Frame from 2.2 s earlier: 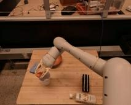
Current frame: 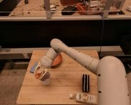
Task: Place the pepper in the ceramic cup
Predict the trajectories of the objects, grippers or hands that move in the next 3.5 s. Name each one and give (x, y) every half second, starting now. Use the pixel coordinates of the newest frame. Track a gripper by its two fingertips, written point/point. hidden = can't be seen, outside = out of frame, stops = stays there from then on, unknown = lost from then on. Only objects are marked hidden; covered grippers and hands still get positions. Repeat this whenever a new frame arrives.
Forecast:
small red pepper: (38, 75) (40, 74) (43, 73) (46, 75) (46, 76) (45, 77) stops
robot's right gripper: (37, 79)/(36, 78) (39, 77)/(38, 76) (42, 76)/(41, 76) (45, 78)/(45, 77) (45, 79)/(44, 79) (47, 81)/(42, 77) (50, 83)/(39, 75) (49, 82)/(40, 76)

